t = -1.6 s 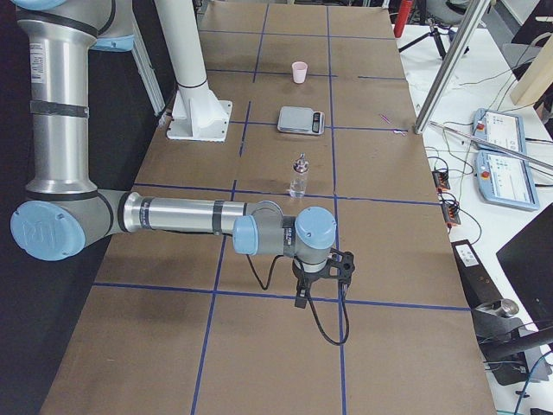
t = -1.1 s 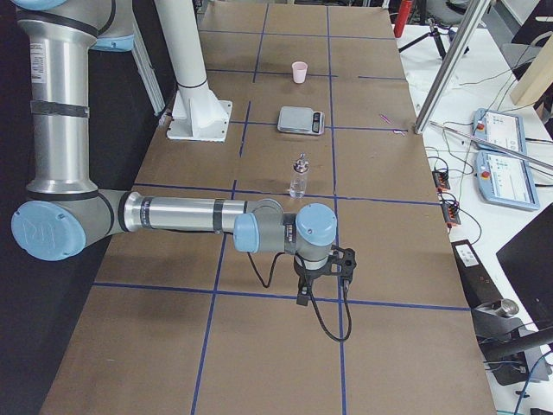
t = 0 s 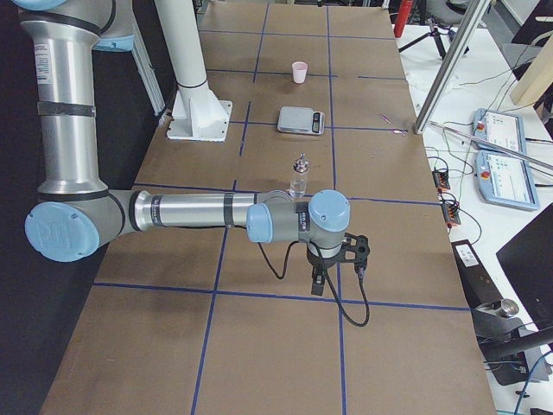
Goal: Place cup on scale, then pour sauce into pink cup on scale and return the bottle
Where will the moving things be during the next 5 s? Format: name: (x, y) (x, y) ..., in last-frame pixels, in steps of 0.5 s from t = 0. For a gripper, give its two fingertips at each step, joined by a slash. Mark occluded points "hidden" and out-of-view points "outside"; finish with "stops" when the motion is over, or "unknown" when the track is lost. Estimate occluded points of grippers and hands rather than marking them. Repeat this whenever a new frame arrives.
pink cup: (299, 72) (299, 72) (299, 72) (299, 72) (299, 72) (299, 72) (299, 72) (299, 72) (301, 66) (304, 58) (302, 70)
robot's left gripper: (323, 1)/(319, 6) (310, 21)/(310, 27) (301, 39)/(304, 47) (295, 51)/(297, 60) (293, 56)/(295, 65) (294, 57)/(295, 66) (294, 59)/(296, 67) (295, 62)/(296, 68) (297, 62)/(297, 63) (301, 50)/(301, 51) (299, 59)/(299, 59)
robot's right gripper: (320, 259)/(317, 289) (323, 262)/(321, 291) (325, 253)/(324, 282) (330, 240)/(328, 269) (331, 238)/(329, 267) (331, 238)/(329, 266) (331, 238)/(329, 266) (331, 238)/(329, 267) (331, 238)/(329, 266) (331, 235)/(328, 264) (331, 230)/(330, 259)

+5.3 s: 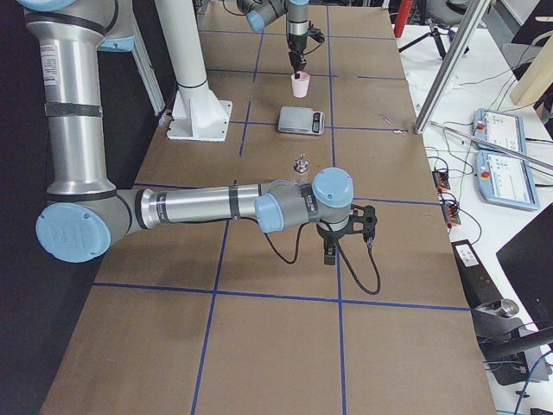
pink cup: (300, 84) (301, 94) (301, 103) (301, 104) (300, 106) (299, 107) hidden hidden (299, 107) stops
robot's left gripper: (296, 77)/(296, 78) (297, 94)/(298, 94) (297, 97)/(297, 97) (294, 99)/(295, 99) (294, 100)/(296, 102) (291, 85)/(298, 94) (297, 65)/(303, 72) (311, 46)/(315, 53) (315, 39)/(318, 47) (315, 37)/(317, 45) (318, 25)/(316, 34)
robot's right gripper: (331, 229)/(330, 258) (332, 227)/(330, 256) (332, 226)/(330, 255) (332, 226)/(331, 254) (332, 225)/(330, 254) (332, 216)/(330, 245) (319, 185)/(315, 213) (297, 145)/(290, 169) (285, 142)/(278, 163) (280, 143)/(277, 162) (284, 154)/(282, 171)

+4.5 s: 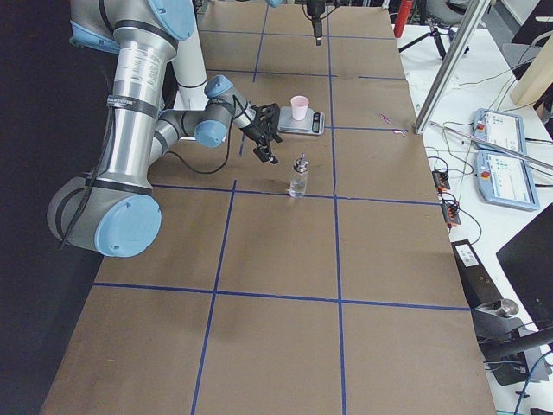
clear glass sauce bottle with metal spout: (299, 177) (299, 177) (299, 177) (299, 177) (299, 177) (299, 177) (299, 177) (302, 166) (305, 154) (308, 142) (314, 129)
robot's left gripper: (315, 37)/(317, 45) (318, 24)/(316, 34) (322, 9)/(317, 20) (326, 7)/(321, 17) (327, 7)/(321, 17) (327, 6)/(321, 17) (327, 6)/(322, 17) (327, 6)/(322, 17) (327, 6)/(322, 17) (326, 6)/(321, 17) outside/(320, 10)
robot's right gripper: (280, 143)/(277, 163) (284, 154)/(282, 171) (290, 163)/(289, 180) (292, 170)/(291, 187) (293, 174)/(291, 191) (295, 175)/(295, 191) (299, 176)/(298, 191) (303, 177)/(302, 189) (308, 164)/(309, 175) (309, 142)/(312, 153) (315, 130)/(319, 137)

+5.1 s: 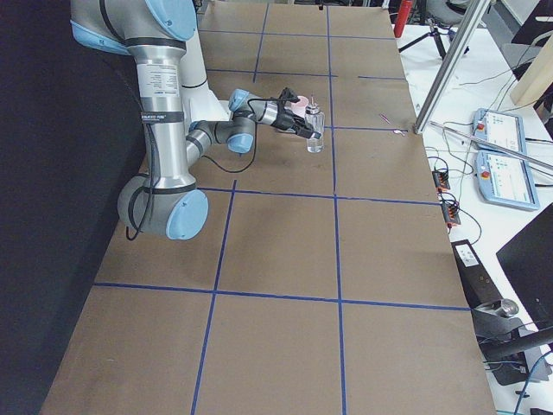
clear glass sauce bottle with metal spout: (314, 128) (316, 120) (318, 113) (318, 112) (317, 113) (317, 112) (316, 111) (317, 107) (318, 102) (319, 97) (319, 93)
robot's left gripper: outside/(320, 8) outside outside outside outside outside stops
robot's right gripper: (315, 129)/(320, 136) (321, 123)/(326, 125) (322, 120)/(327, 117) (319, 120)/(324, 113) (320, 120)/(324, 109) (321, 120)/(324, 107) (321, 118)/(324, 105) (322, 115)/(324, 100) (323, 110)/(325, 94) (323, 106)/(325, 89) (324, 100)/(325, 83)

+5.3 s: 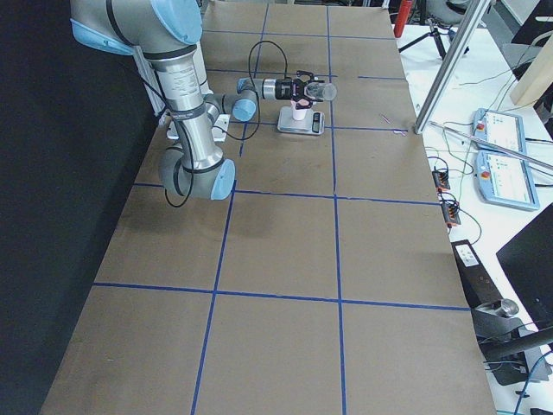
clear glass sauce bottle with metal spout: (320, 91) (318, 95) (317, 100) (316, 104) (316, 103) (314, 101) (311, 97) (311, 121) (310, 138) (308, 155) (306, 164)
robot's right gripper: (324, 100)/(325, 83) (323, 103)/(324, 87) (322, 109)/(323, 93) (321, 112)/(323, 98) (319, 113)/(321, 101) (315, 108)/(319, 101) (313, 104)/(316, 106) (314, 123)/(315, 131) (315, 141)/(313, 153) (313, 157)/(309, 168) (308, 170)/(303, 181)

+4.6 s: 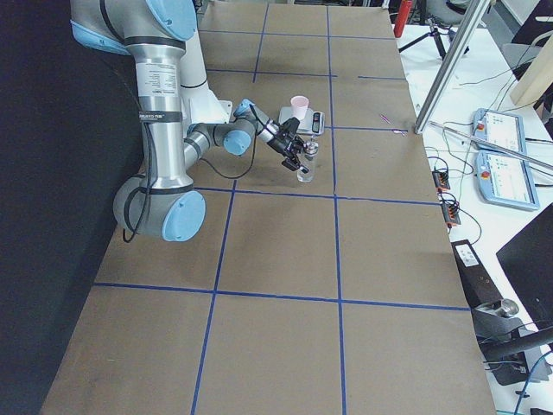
clear glass sauce bottle with metal spout: (308, 160) (305, 165) (303, 171) (301, 176) (298, 178) stops
robot's right gripper: (312, 161)/(307, 173) (307, 172)/(302, 183) (305, 174)/(301, 185) (305, 177)/(300, 188) (304, 175)/(298, 189) (302, 171)/(295, 186) (291, 168)/(284, 182) (276, 162)/(269, 173) (275, 148)/(272, 159) (288, 146)/(289, 162) (310, 174)/(316, 198)

